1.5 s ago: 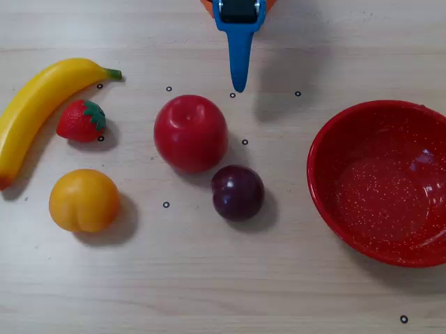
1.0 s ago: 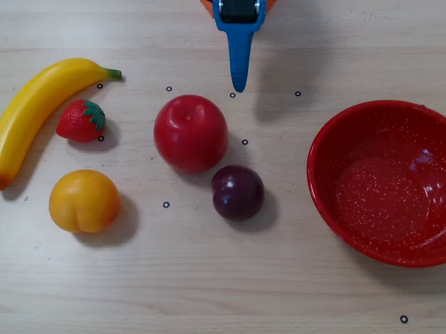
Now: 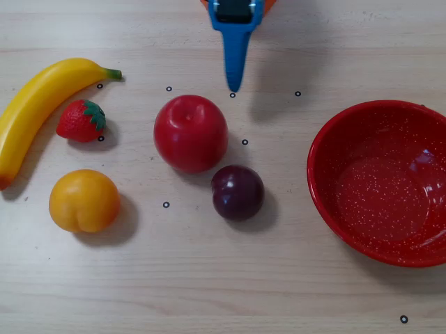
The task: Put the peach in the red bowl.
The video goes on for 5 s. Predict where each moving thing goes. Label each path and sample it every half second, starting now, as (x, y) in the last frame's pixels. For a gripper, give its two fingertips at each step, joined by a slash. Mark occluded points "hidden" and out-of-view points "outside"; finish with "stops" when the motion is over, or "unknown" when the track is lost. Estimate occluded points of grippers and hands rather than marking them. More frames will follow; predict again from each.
blue robot gripper: (234, 91)/(235, 87) (198, 71)/(201, 68) (161, 51)/(166, 48) (114, 61)/(128, 46) (41, 172)/(86, 108) (52, 221)/(92, 145) (51, 242)/(92, 159) (54, 249)/(95, 166) (52, 253)/(96, 169) (58, 260)/(101, 172) (63, 266)/(105, 175)

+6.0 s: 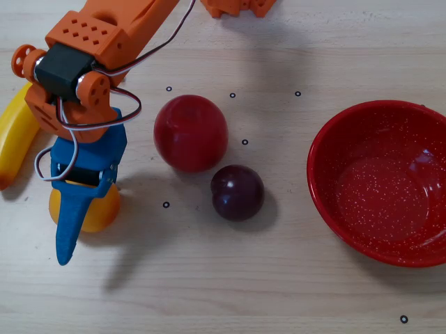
yellow-orange peach: (84, 201) (84, 201) (84, 201) (83, 195) (82, 189) (84, 186) (73, 154) (58, 53) (283, 21) (394, 86) (399, 175)
blue robot gripper: (63, 264)/(105, 174) (61, 262)/(103, 172) (61, 262)/(103, 172) (61, 248)/(99, 168) (60, 235)/(94, 165) (63, 227)/(94, 160) (56, 186)/(88, 133) (48, 61)/(88, 50) (272, 31)/(274, 14) (421, 128)/(364, 81) (442, 181)/(379, 132)

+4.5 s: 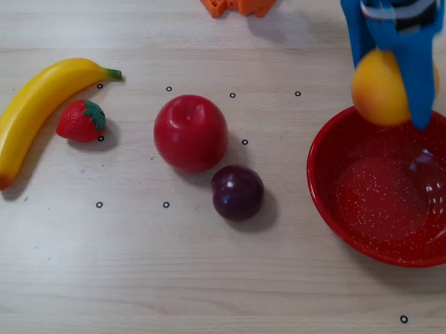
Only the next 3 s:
yellow-orange peach: (394, 86) (399, 175) (380, 209) (380, 213) (382, 212) (379, 213) (378, 214)
blue robot gripper: (421, 128)/(364, 81) (442, 181)/(379, 132) (391, 133)/(375, 117) (285, 68)/(284, 63) (232, 87)/(233, 83) (229, 92)/(230, 88) (230, 91)/(231, 87)

